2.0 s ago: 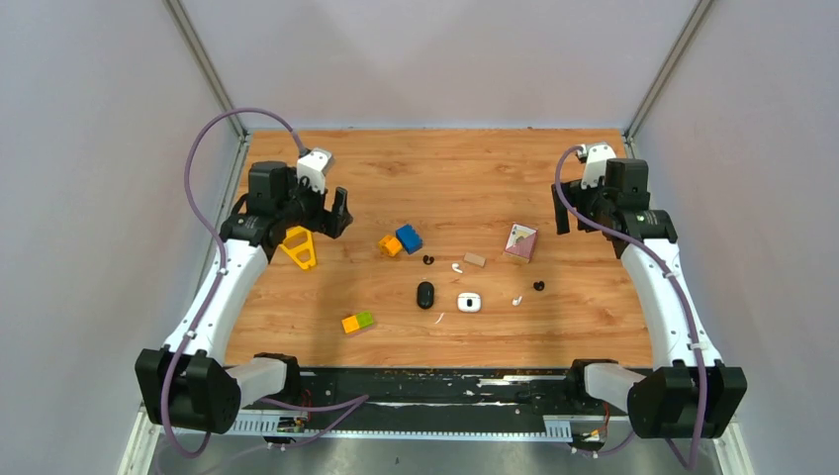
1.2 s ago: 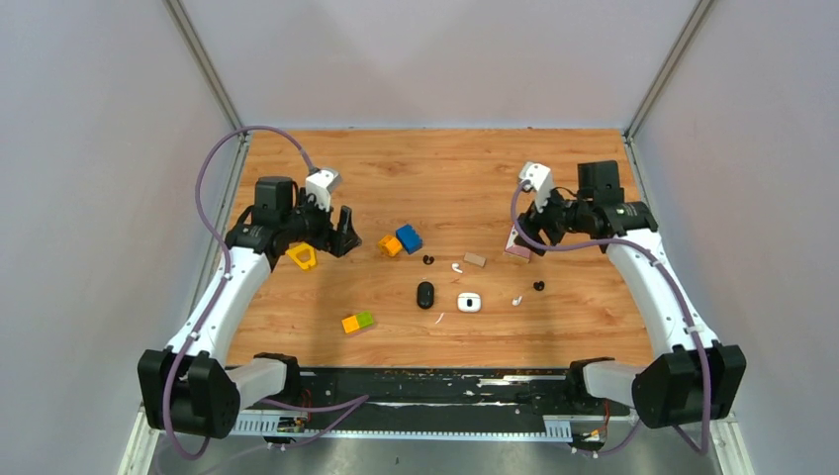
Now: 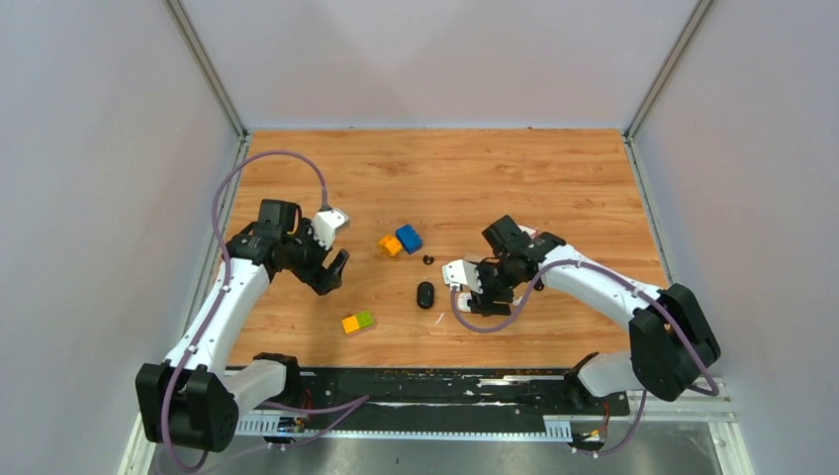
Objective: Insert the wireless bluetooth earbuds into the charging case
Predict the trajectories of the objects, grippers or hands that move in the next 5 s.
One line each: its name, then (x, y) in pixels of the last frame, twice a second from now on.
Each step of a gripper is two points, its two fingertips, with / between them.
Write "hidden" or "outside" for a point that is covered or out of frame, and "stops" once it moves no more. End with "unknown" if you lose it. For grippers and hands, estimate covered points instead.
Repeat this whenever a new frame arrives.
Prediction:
white charging case: (469, 302) (469, 302) hidden hidden hidden hidden hidden hidden (435, 228) (443, 230) (446, 229)
robot's left gripper: (318, 263)/(341, 283) (324, 251)/(349, 265) (327, 249)/(352, 262) (362, 205)/(383, 220) (417, 194)/(427, 204) (429, 204)/(435, 210) (434, 206)/(436, 208) (433, 206)/(434, 209) (436, 230)/(436, 238) (452, 233)/(452, 241) (453, 231)/(453, 239)
robot's right gripper: (482, 316)/(477, 292) (469, 314)/(465, 288) (468, 312)/(465, 297) (450, 251)/(450, 232) (436, 224)/(439, 203) (429, 218)/(432, 196) (425, 212)/(430, 190) (439, 218)/(447, 185) (455, 222)/(457, 206) (448, 238)/(447, 226) (452, 236)/(451, 227)

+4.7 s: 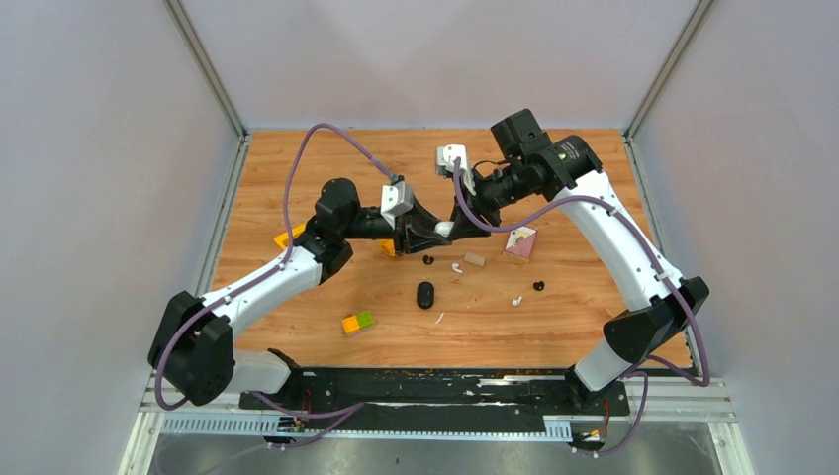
white charging case: (444, 230) (447, 228) (450, 223) (449, 221) (450, 219) (453, 216) (450, 213) (446, 213) stops
robot's left gripper: (453, 232)/(453, 240) (453, 223)/(455, 241) (455, 225)/(456, 235) (455, 225)/(456, 233) (456, 226)/(457, 233) (456, 224)/(456, 231) (450, 216)/(451, 222) (448, 215)/(448, 222) stops
robot's right gripper: (450, 238)/(449, 226) (454, 237)/(453, 227) (456, 230)/(456, 221) (455, 228)/(456, 219) (456, 227)/(457, 218) (464, 204)/(469, 193) (503, 171)/(507, 167) (468, 217)/(470, 202) (453, 232)/(455, 214) (452, 204)/(457, 192) (463, 189)/(468, 179)

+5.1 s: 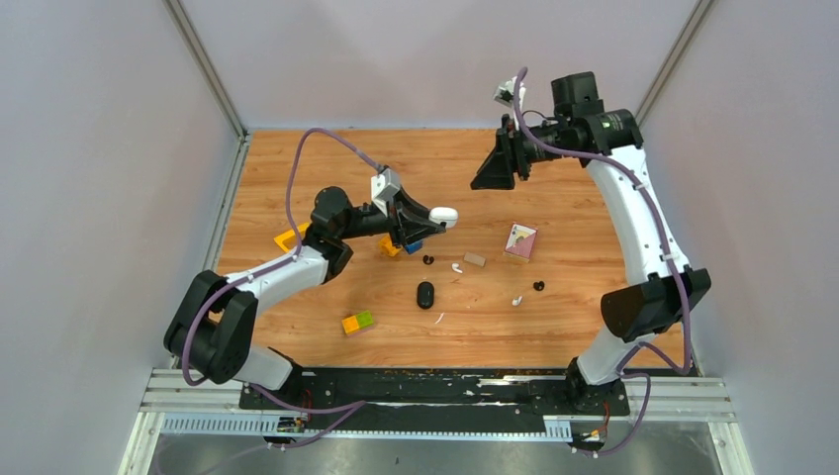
robot's right gripper: (470, 186)/(475, 175) (452, 226)/(453, 211) stops

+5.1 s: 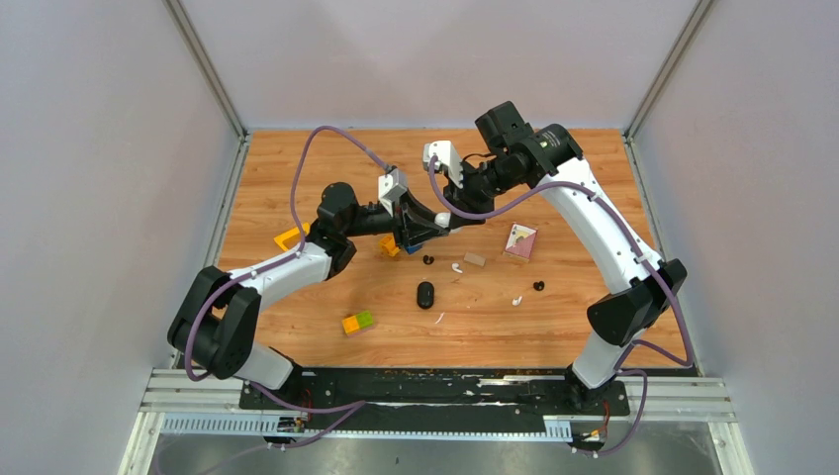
white charging case: (443, 222) (446, 220) (449, 220) (446, 209) (431, 175) (417, 165) (405, 162) (394, 160) (387, 160) stops
robot's left gripper: (448, 224)/(449, 230) (448, 223)/(449, 230) (448, 225)/(449, 231) (445, 220)/(446, 226) (429, 176)/(430, 182) (415, 176)/(417, 181) (394, 169)/(396, 174) (388, 166)/(391, 171) (385, 167)/(388, 171) (384, 169)/(387, 174) (384, 173)/(386, 177)
robot's right gripper: (451, 225)/(451, 217) (453, 223)/(456, 208) (453, 212)/(457, 197) (474, 180)/(481, 166) (533, 245)/(536, 240) (508, 268)/(508, 264) (471, 252)/(470, 244) (462, 257)/(457, 246) (460, 267)/(455, 257) (459, 269)/(454, 259) (457, 273)/(452, 264)

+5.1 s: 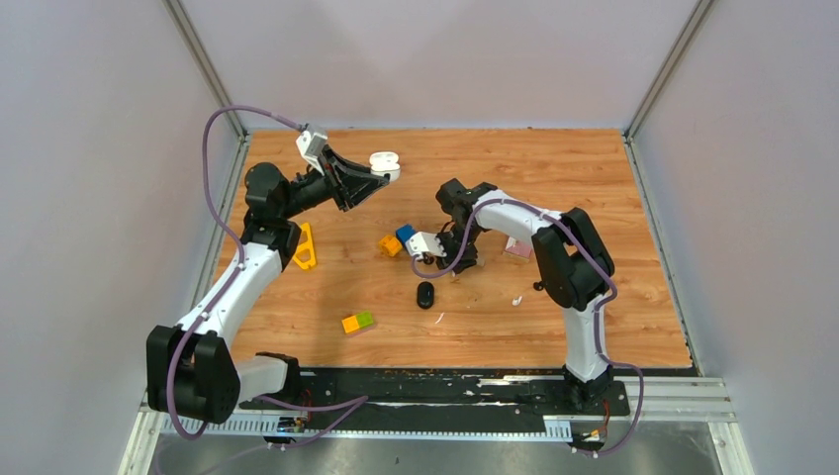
white charging case: (384, 167) (384, 167) (387, 180) (389, 189) (365, 179) (358, 195) (357, 199) (355, 196) (358, 194) stops
white earbud: (455, 270) (456, 273) hidden hidden (399, 190) hidden hidden (396, 196) (415, 218) (438, 242) (443, 247)
robot's left gripper: (383, 173)/(386, 178) (383, 174)/(386, 178) (386, 187)/(389, 190) (388, 196)/(391, 199) (364, 185)/(368, 189) (355, 202)/(359, 206) (353, 207)/(357, 211) (353, 202)/(357, 207) (355, 202)/(360, 207) stops
robot's right gripper: (457, 273)/(453, 264) (459, 272)/(457, 268) (457, 239)/(456, 236) (446, 220)/(446, 217) (415, 197)/(422, 189) (400, 187)/(409, 183) (393, 188)/(400, 185) (398, 191)/(401, 189) (411, 208)/(414, 206) (444, 247)/(447, 245) (450, 230)/(452, 222)

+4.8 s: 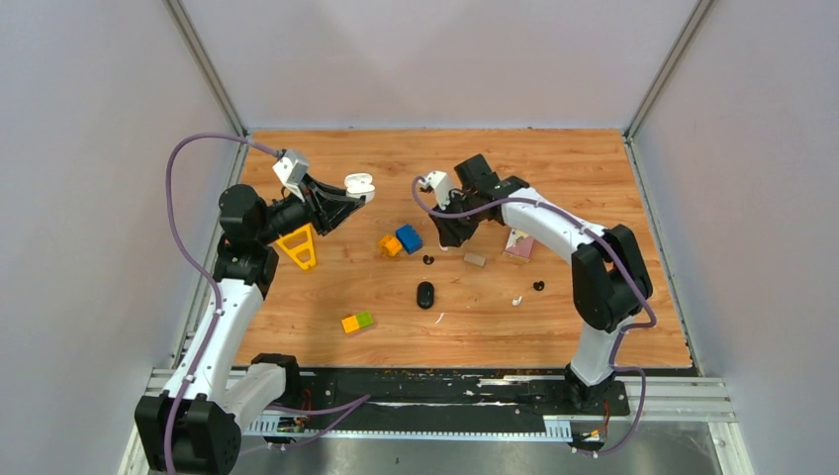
white charging case: (359, 188) (361, 192) (359, 193) (358, 193) (358, 193) (358, 193) (359, 193) (359, 193) (360, 191) (365, 177) (374, 145)
white earbud: (443, 247) (443, 247) (443, 247) hidden (442, 261) hidden hidden hidden hidden hidden (405, 113)
robot's left gripper: (358, 195)/(362, 199) (358, 198)/(362, 203) (357, 200)/(361, 204) (357, 200)/(361, 204) (356, 200)/(360, 205) (356, 200)/(360, 205) (357, 200)/(361, 205) (357, 200)/(361, 205) (358, 200)/(362, 204) (366, 192)/(370, 196) (377, 151)/(381, 155)
robot's right gripper: (443, 244)/(449, 236) (447, 235)/(447, 227) (442, 242)/(441, 234) (447, 259)/(446, 250) (437, 261)/(435, 250) (439, 267)/(437, 257) (436, 267)/(436, 259) (435, 265)/(436, 259) (438, 266)/(439, 261) (430, 225)/(432, 220) (404, 127)/(407, 122)

